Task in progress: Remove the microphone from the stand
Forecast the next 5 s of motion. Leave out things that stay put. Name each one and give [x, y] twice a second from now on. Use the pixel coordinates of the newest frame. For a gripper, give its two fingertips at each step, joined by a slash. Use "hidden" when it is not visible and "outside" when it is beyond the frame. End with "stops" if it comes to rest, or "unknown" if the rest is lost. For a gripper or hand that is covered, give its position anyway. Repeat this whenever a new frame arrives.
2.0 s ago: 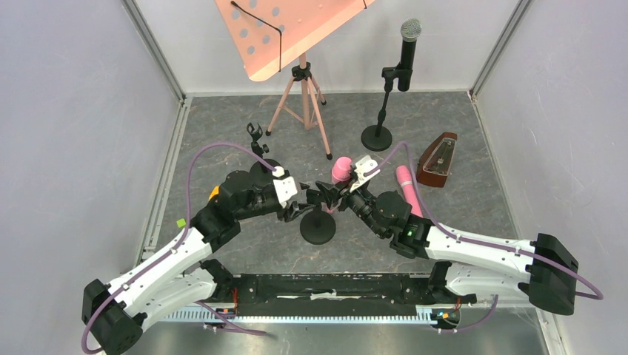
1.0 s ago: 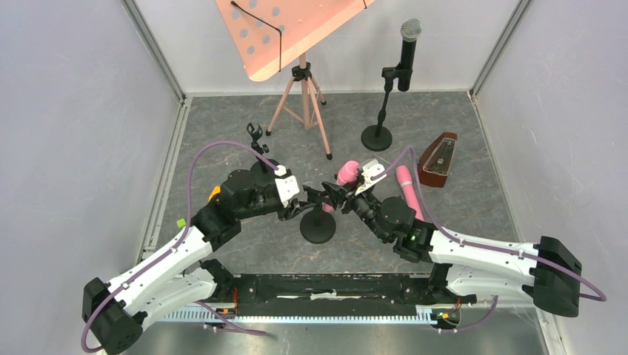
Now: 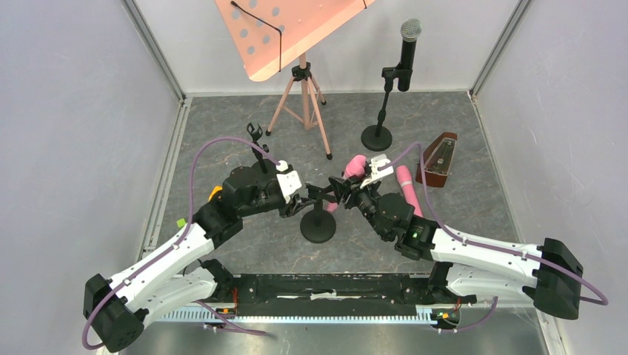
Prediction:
pink microphone: [345, 181] [358, 188] [371, 195] [378, 205] [382, 206] [385, 204] [387, 205] [392, 205] [399, 203] stops
short black microphone stand: [318, 215] [317, 214] [317, 213] [317, 213] [317, 213] [317, 213] [317, 213] [317, 213] [317, 213] [317, 212] [304, 199]
robot's left gripper: [310, 186]/[314, 198] [305, 180]/[316, 204] [289, 176]/[309, 198] [284, 188]/[304, 206] [295, 194]/[313, 211] [297, 191]/[315, 208] [297, 192]/[315, 210] [300, 199]/[315, 218] [307, 200]/[321, 217] [315, 203]/[329, 219] [299, 189]/[310, 193]
robot's right gripper: [333, 175]/[343, 171] [365, 176]/[376, 174] [364, 188]/[374, 184] [367, 203]/[376, 199] [375, 204]/[384, 201] [377, 198]/[388, 195] [379, 199]/[396, 194] [361, 199]/[379, 193] [370, 197]/[391, 194] stops

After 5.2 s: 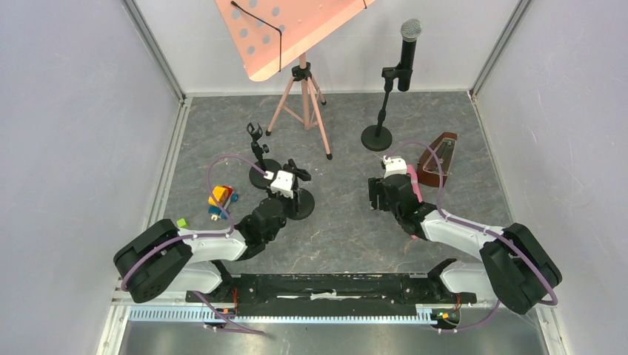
short black microphone stand: [297, 192] [277, 183] [271, 182] stops
black microphone with silver head: [407, 53] [407, 53] [407, 53] [407, 53] [407, 53] [407, 53] [407, 53] [407, 53] [403, 60] [382, 92] [367, 121]
tall black microphone stand: [383, 114] [383, 114] [383, 114] [383, 114] [383, 114] [383, 114] [383, 114] [382, 114] [379, 119] [363, 151] [347, 182]
robot's left gripper: [289, 186]/[301, 189] [261, 182]/[278, 182] [251, 186]/[274, 184] [245, 188]/[271, 185] [243, 184]/[269, 184] [258, 183]/[281, 191] [265, 183]/[288, 194] [265, 182]/[288, 194] [264, 182]/[287, 194] [268, 180]/[291, 191] [275, 179]/[296, 189]
robot's right gripper: [372, 195]/[394, 192] [372, 195]/[393, 192] [371, 195]/[393, 192] [364, 184]/[386, 180] [379, 132]/[405, 131] [380, 115]/[401, 115] [376, 110]/[392, 110] [377, 108]/[386, 108] [377, 109]/[382, 109] [362, 138]/[366, 137] [339, 180]/[343, 177]

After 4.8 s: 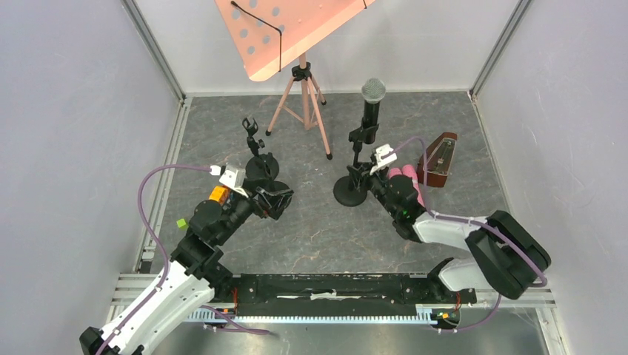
black microphone with silver head: [371, 110] [361, 135] [350, 139] [345, 141] [343, 141] [343, 141] [343, 141] [347, 154] [351, 159] [353, 152] [351, 150]
tall black microphone stand: [354, 170] [339, 197] [336, 198] [334, 199] [334, 199] [334, 199] [334, 199] [334, 206] stops
robot's left gripper: [270, 179]/[292, 189] [286, 180]/[305, 192] [290, 178]/[307, 193] [298, 177]/[314, 193] [319, 185]/[338, 202] [325, 176]/[342, 189] [340, 178]/[344, 182] [343, 191]/[347, 197] [342, 191]/[348, 203] [341, 190]/[348, 201] [343, 190]/[347, 196]
robot's right gripper: [349, 165]/[353, 163] [333, 191]/[337, 189] [320, 201]/[336, 190] [324, 209]/[341, 189] [354, 204]/[371, 190] [356, 205]/[372, 192] [353, 210]/[368, 198] [342, 218]/[352, 203] stops

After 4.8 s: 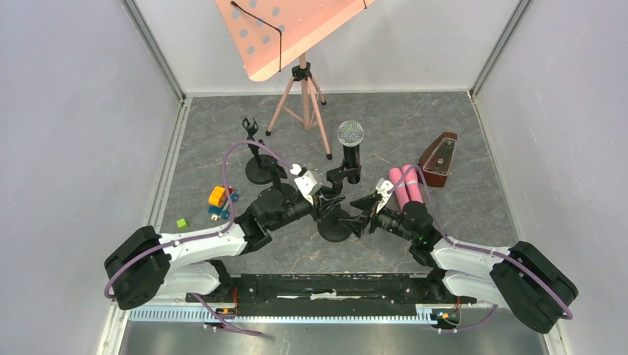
tall black microphone stand: [336, 207] [336, 207] [341, 213] [341, 213] [338, 208] [334, 207] [335, 214] [338, 220] [335, 214] [333, 208] [334, 209]
robot's left gripper: [342, 190]/[345, 195] [346, 192]/[347, 194] [353, 202]/[354, 205] [354, 201]/[355, 204] [347, 191]/[349, 193] [339, 186]/[340, 188] [344, 199]/[345, 201] [348, 206]/[349, 209] [345, 197]/[346, 200] [341, 191]/[343, 194] [341, 192]/[343, 194]
robot's right gripper: [339, 219]/[349, 203] [339, 216]/[349, 200] [339, 221]/[348, 204] [339, 218]/[341, 213] [333, 210]/[337, 206] [327, 203]/[332, 199] [326, 225]/[334, 204] [331, 223]/[334, 214] [328, 214]/[331, 209] [328, 203]/[333, 200] [327, 202]/[338, 193]

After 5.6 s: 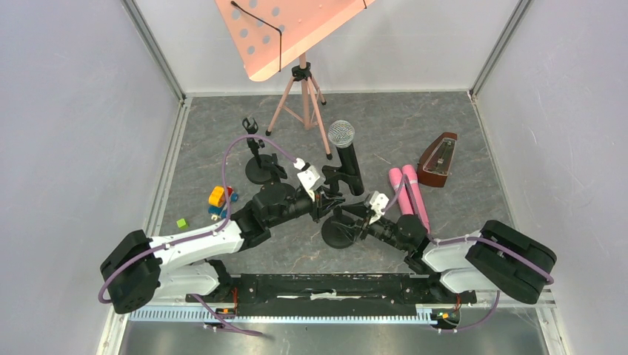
robot's right gripper: [332, 220]/[340, 207] [337, 212]/[339, 208] [334, 208]/[337, 204] [334, 204]/[338, 202] [338, 205]/[350, 194] [332, 213]/[341, 200] [329, 213]/[333, 207] [325, 216]/[327, 210] [323, 219]/[325, 213] [322, 223]/[323, 218] [324, 216]/[327, 210]

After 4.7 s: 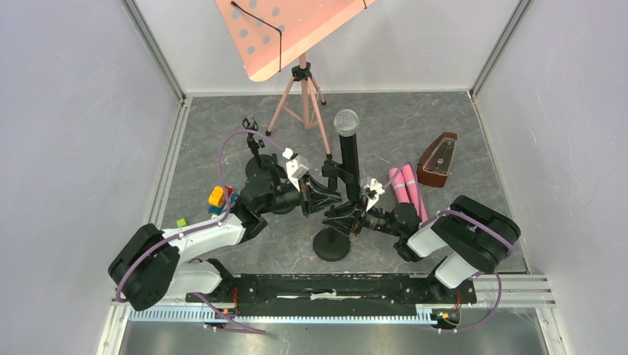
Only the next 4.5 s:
black microphone with silver head: [349, 154] [347, 146] [343, 142] [335, 145] [338, 145] [342, 144] [340, 144] [334, 146] [339, 155] [339, 167]
robot's left gripper: [341, 197]/[342, 198] [340, 190]/[341, 192] [339, 187]/[340, 189] [335, 188]/[337, 189] [337, 190]/[338, 191] [337, 188]/[339, 189] [336, 187]/[338, 188] [331, 187]/[333, 188] [325, 189]/[326, 190] [327, 190]/[336, 198]
robot's right gripper: [322, 221]/[324, 215] [325, 211]/[330, 206] [330, 205]/[336, 202] [330, 202]/[344, 190] [328, 216]/[333, 206] [327, 208]/[330, 204] [328, 203]/[334, 200] [332, 199]/[349, 185] [340, 206]/[359, 188] [356, 196]/[377, 180]

